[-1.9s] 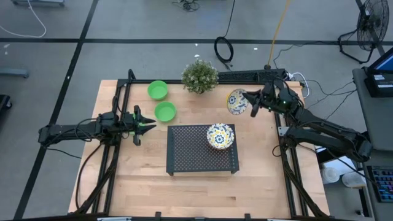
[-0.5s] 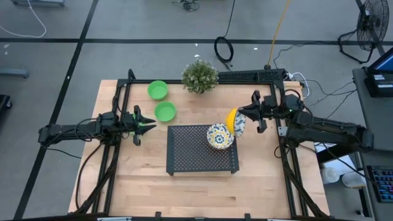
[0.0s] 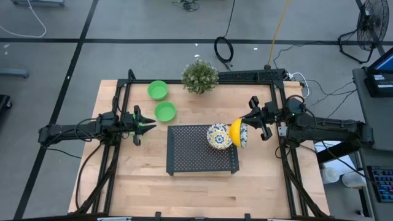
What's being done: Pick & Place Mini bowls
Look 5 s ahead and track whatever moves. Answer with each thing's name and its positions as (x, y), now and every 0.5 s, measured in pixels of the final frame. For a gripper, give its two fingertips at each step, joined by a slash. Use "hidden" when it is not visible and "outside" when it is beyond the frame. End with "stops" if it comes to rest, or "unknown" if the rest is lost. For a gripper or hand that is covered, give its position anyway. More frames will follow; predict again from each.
yellow floral patterned bowl: (238, 133) (243, 144) (239, 141) (226, 137) (217, 131) (215, 125) (213, 121) (215, 122) (220, 129) (225, 135) (223, 137)
robot's right gripper: (243, 116)/(243, 116) (246, 127)/(246, 127) (245, 124)/(245, 124) (225, 119)/(225, 119) (212, 109)/(212, 109) (218, 114)/(218, 114) (215, 104)/(215, 103) (211, 106)/(211, 106) (218, 115)/(218, 114) (220, 122)/(220, 122) (217, 125)/(217, 125)

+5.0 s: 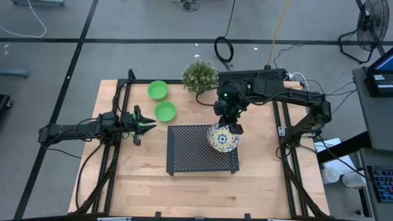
robot's right gripper: (217, 125)/(217, 125) (215, 124)/(215, 124) (214, 124)/(214, 124) (212, 124)/(212, 124) (214, 125)/(214, 125) (217, 124)/(217, 124) (217, 125)/(217, 123) (218, 121)/(217, 118) (219, 124)/(219, 120) (217, 135)/(217, 133) (218, 138)/(218, 138)

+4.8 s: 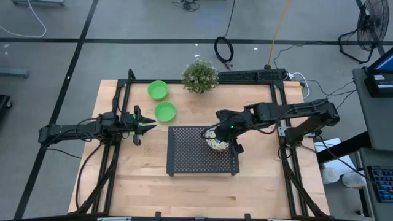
robot's right gripper: (216, 137)/(216, 137) (221, 138)/(221, 138) (225, 135)/(225, 135) (220, 134)/(220, 134) (216, 136)/(216, 136) (217, 137)/(217, 137) (217, 136)/(217, 136) (218, 135)/(218, 135) (226, 128)/(226, 128) (230, 126)/(230, 126) (234, 122)/(234, 122)

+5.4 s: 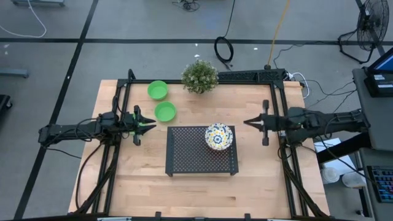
robot's right gripper: (245, 119)/(245, 119) (261, 111)/(261, 111) (262, 112)/(262, 112) (258, 115)/(258, 115) (257, 117)/(257, 117) (257, 121)/(257, 121) (255, 123)/(255, 123) (252, 127)/(252, 127) (249, 129)/(249, 129) (247, 132)/(247, 132) (246, 133)/(246, 133)

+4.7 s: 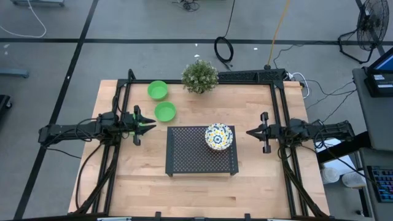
robot's right gripper: (246, 133)/(246, 133) (246, 134)/(246, 134) (246, 136)/(246, 136) (245, 136)/(245, 136) (245, 134)/(245, 134) (247, 137)/(247, 137) (246, 135)/(246, 135) (246, 135)/(246, 135) (247, 135)/(247, 135) (247, 134)/(247, 134) (248, 121)/(248, 121)

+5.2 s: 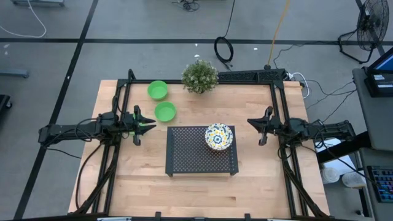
robot's left gripper: (156, 121)/(156, 125) (156, 121)/(156, 125) (156, 121)/(156, 125) (155, 115)/(155, 118) (146, 92)/(152, 96) (147, 91)/(154, 93) (146, 93)/(153, 94) (146, 92)/(149, 92) (148, 91)/(148, 92) (149, 81)/(149, 81) (155, 83)/(155, 83)
robot's right gripper: (248, 121)/(248, 121) (247, 130)/(247, 130) stops

